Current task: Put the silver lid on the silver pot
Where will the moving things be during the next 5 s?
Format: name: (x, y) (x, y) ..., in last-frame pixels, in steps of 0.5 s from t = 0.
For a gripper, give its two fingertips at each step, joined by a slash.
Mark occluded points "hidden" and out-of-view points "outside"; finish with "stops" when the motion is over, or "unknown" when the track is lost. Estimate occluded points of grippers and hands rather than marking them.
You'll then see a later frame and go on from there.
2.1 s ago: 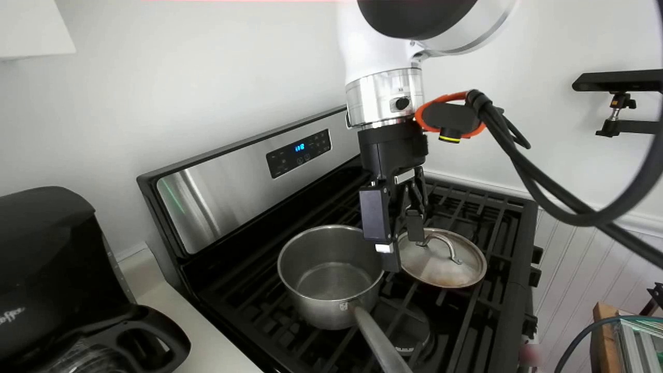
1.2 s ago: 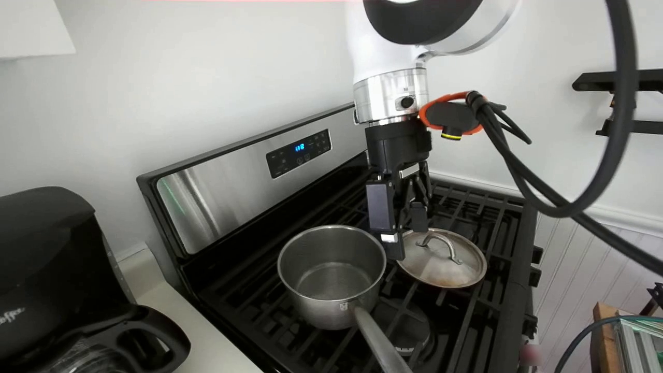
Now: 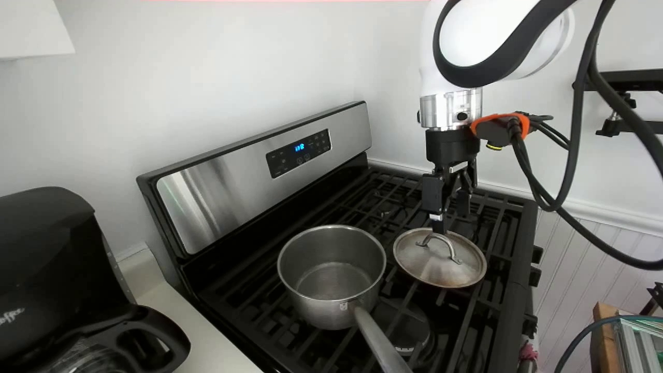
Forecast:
silver pot lid: (439, 257) (439, 257) (439, 257) (439, 257) (439, 257) (440, 253) (443, 244) (446, 236) (444, 224) (441, 210) (437, 195)
gripper: (463, 215)/(441, 232) (474, 219)/(450, 236) (471, 222)/(448, 239) (458, 230)/(438, 248) (449, 242)/(438, 254) (440, 245)/(438, 247) (437, 242)/(435, 244) (443, 231)/(442, 233) (450, 205)/(449, 207) (448, 195)/(446, 197) (442, 187)/(441, 188)

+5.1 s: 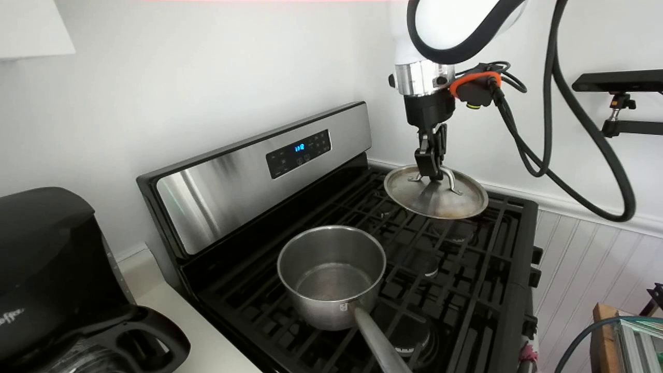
silver pot lid: (436, 192) (412, 187) (397, 197) (389, 201) (371, 207) (356, 213) (351, 226) (348, 245) (340, 251) (330, 254) (327, 257)
gripper: (438, 180)/(437, 182) (412, 171)/(412, 174) (398, 181)/(398, 184) (391, 186)/(391, 189) (367, 192)/(368, 195) (358, 196)/(359, 199) (349, 210)/(350, 213) (346, 230)/(347, 233) (339, 235)/(340, 238) (328, 238)/(329, 241) (326, 242)/(328, 245)

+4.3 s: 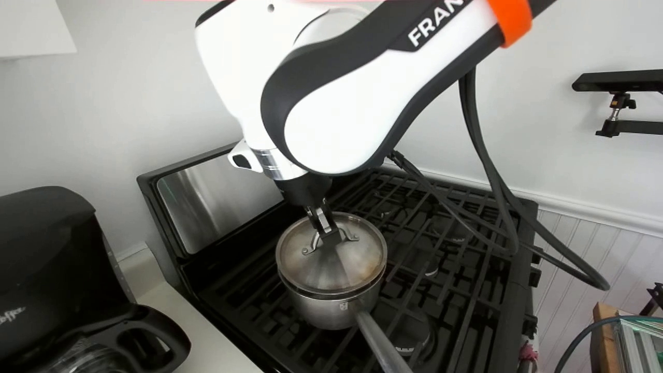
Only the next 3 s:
gripper: (331, 237)/(332, 240) (326, 242)/(327, 245) (328, 242)/(329, 245) (329, 242)/(330, 246) (324, 233)/(333, 253) (316, 203)/(329, 238) (332, 175)/(345, 206)

